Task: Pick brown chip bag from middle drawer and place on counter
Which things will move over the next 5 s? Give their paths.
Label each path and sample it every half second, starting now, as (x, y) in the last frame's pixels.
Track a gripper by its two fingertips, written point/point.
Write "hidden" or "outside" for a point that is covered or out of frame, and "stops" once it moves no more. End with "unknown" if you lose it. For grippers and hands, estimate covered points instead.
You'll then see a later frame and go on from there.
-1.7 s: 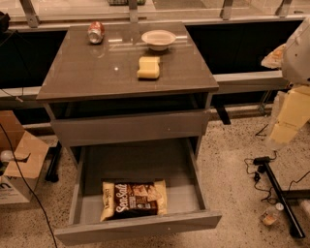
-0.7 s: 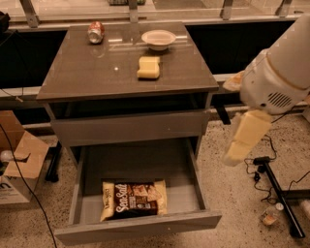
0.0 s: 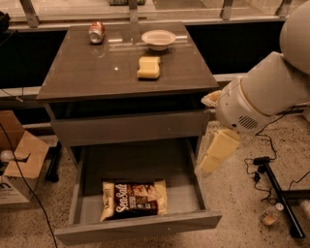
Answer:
robot gripper: (200, 174)/(202, 101) (159, 178)/(164, 113) (139, 180)/(146, 122) (131, 182)/(137, 130) (127, 186)/(134, 138) (126, 191)/(134, 147) (127, 196)/(136, 153) (127, 200)/(137, 158) (124, 204)/(136, 164) (127, 210)/(140, 172) (129, 213)/(141, 178)

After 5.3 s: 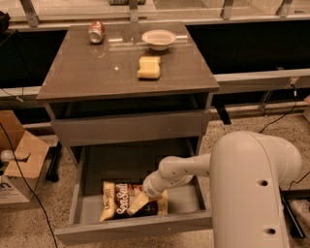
brown chip bag: (134, 201) (133, 199) (128, 195) (123, 189) (126, 183) (133, 168) (137, 139) (133, 116) (126, 100) (116, 88) (101, 76)
robot gripper: (129, 214)/(142, 182) (129, 206)/(136, 190) (126, 196)/(130, 189) (124, 190)/(128, 184) (130, 185)/(132, 179) (137, 170)/(139, 164) (144, 140)/(146, 132) (143, 116)/(145, 108) (136, 99)/(137, 91) (125, 87)/(127, 78) (109, 74)/(111, 66)

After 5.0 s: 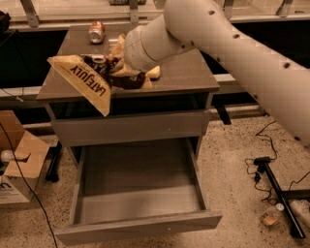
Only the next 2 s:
brown chip bag: (101, 76) (93, 68) (86, 60) (86, 59) (89, 66)
robot gripper: (109, 74)/(111, 66) (102, 66)/(103, 58) (94, 58)/(95, 50) (93, 57)/(92, 45) (94, 62)/(88, 37)

